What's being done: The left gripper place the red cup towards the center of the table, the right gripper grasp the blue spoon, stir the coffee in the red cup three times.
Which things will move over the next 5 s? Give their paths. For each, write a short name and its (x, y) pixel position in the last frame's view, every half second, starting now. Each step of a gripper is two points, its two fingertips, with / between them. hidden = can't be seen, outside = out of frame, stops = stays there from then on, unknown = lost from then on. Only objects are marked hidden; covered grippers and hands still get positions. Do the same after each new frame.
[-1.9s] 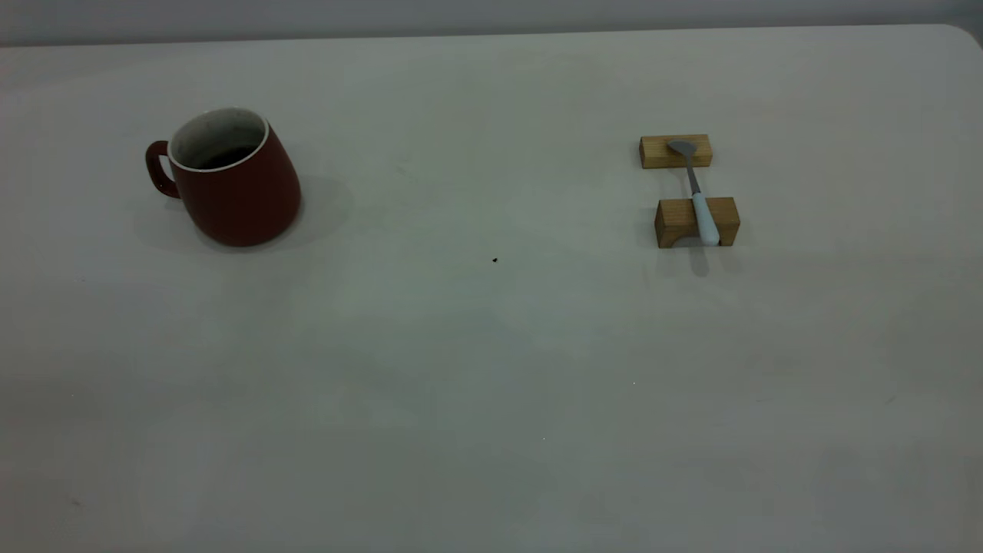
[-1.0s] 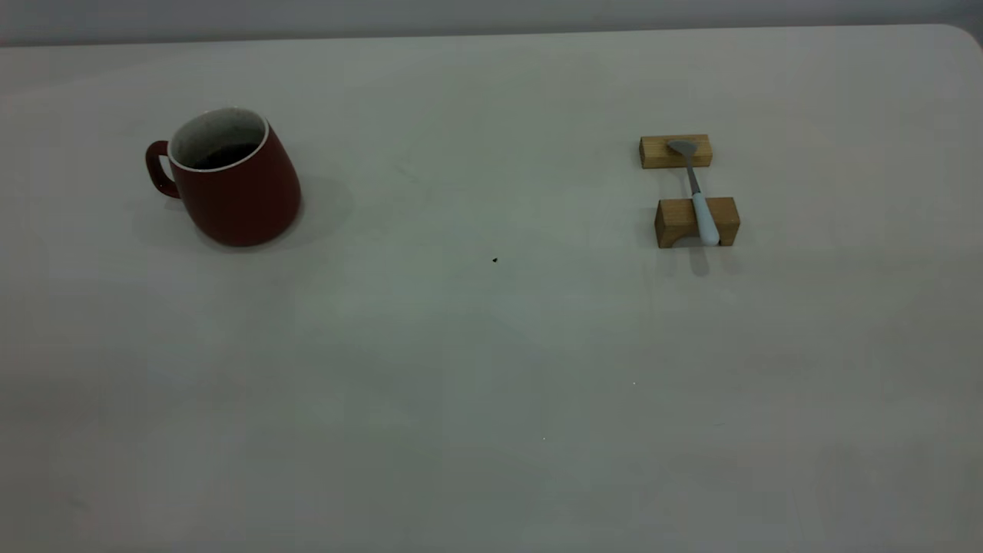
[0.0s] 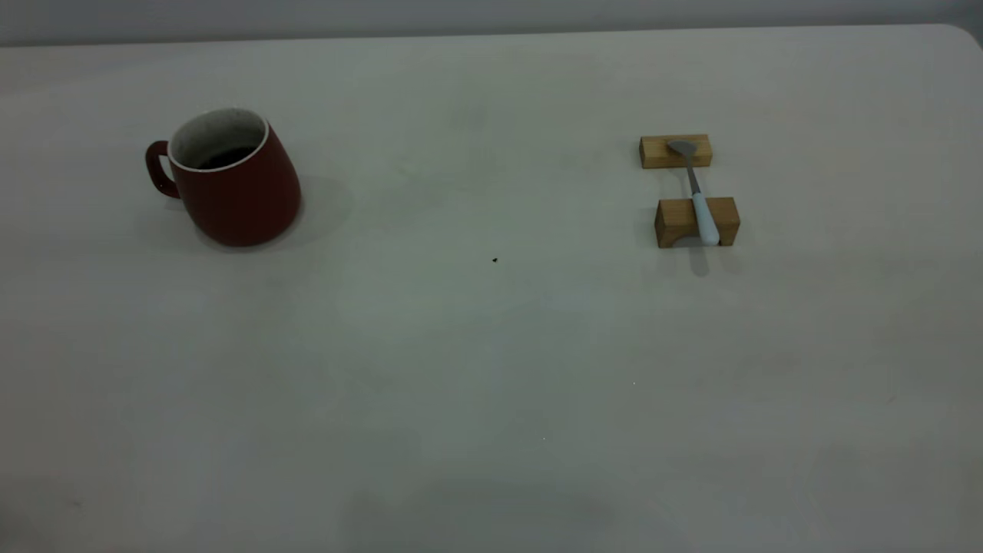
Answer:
red cup: (230, 177) (230, 177) (230, 177) (230, 177) (230, 177) (231, 178) (257, 174) (369, 195) (436, 214) stops
robot's left gripper: outside outside (54, 58)/(82, 99) (133, 93)/(138, 137) (151, 121)/(145, 167) (165, 146)/(159, 183) (186, 158)/(183, 174) (296, 169)/(293, 186) (368, 184)/(362, 205) (368, 162)/(360, 220) outside

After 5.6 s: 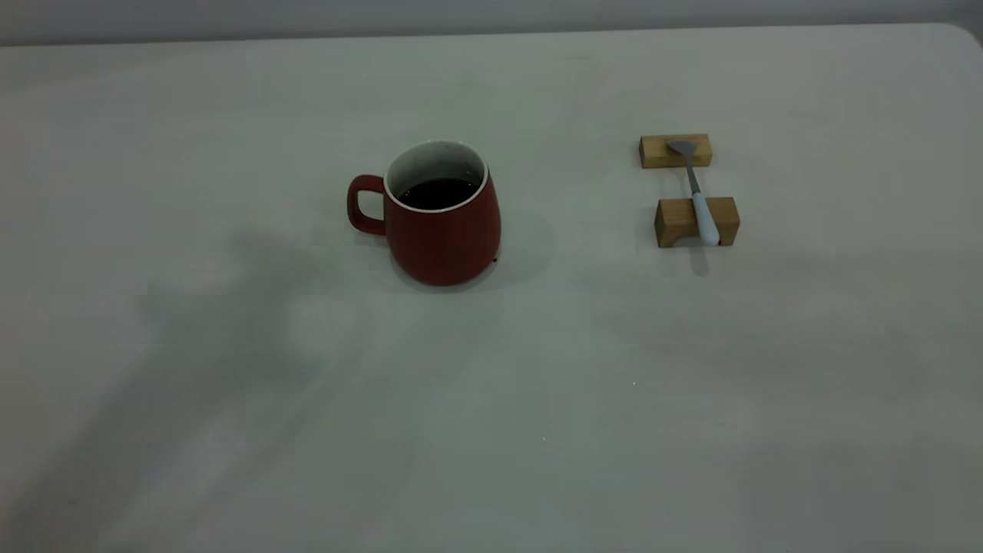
robot's right gripper: outside outside outside outside outside outside outside outside (747, 175)/(824, 164) (664, 217)/(732, 206) (664, 247)/(726, 237)

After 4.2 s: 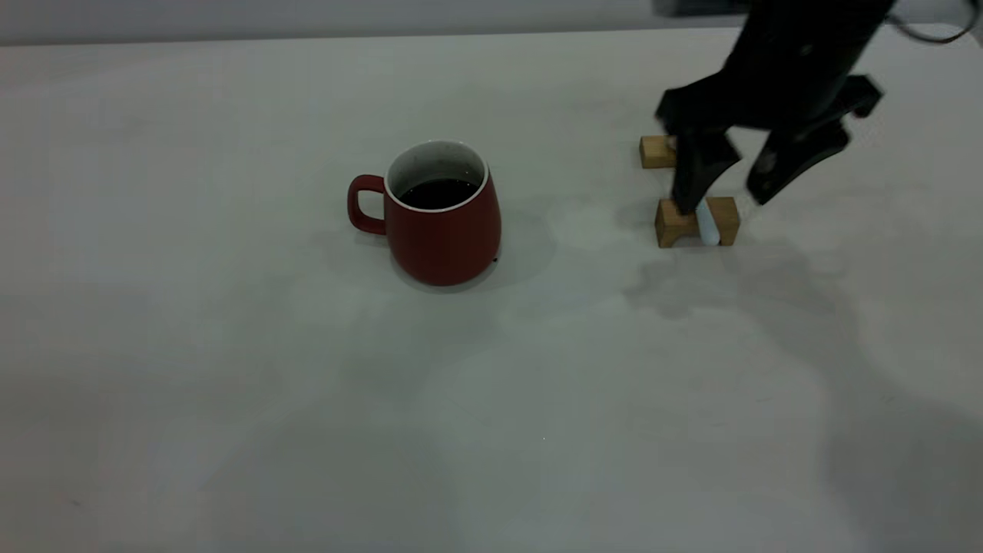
blue-handled spoon: (697, 195) (697, 195) (677, 165) (626, 91) (527, 30) (400, 31) (389, 108) (427, 154) (455, 161) (437, 167) (436, 168)
robot's right gripper: (683, 201)/(755, 190) (662, 235)/(728, 224) (670, 253)/(722, 243) (693, 205)/(709, 202) (490, 7)/(506, 25) outside (362, 25)/(360, 38) (375, 50)/(373, 65) (418, 87)/(416, 97) (410, 93)/(410, 107) (361, 104)/(361, 118)

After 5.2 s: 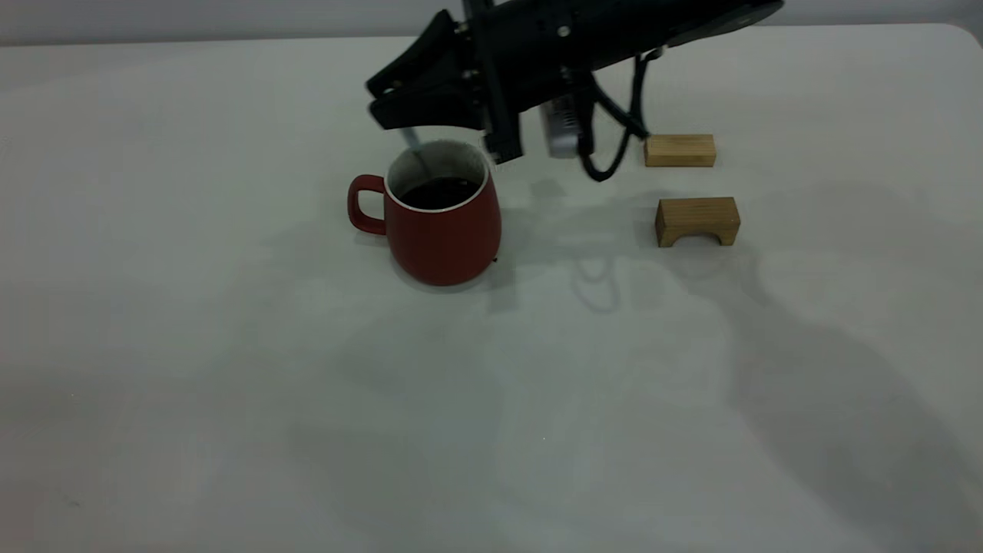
blue-handled spoon: (424, 166) (431, 188) (453, 168) (436, 177) (417, 185) (405, 181) stops
robot's right gripper: (380, 96)/(381, 112) (384, 122)/(384, 135) (410, 100)/(412, 115) (396, 114)/(397, 128) (397, 112)/(403, 146) (421, 5)/(472, 69) outside outside outside outside outside

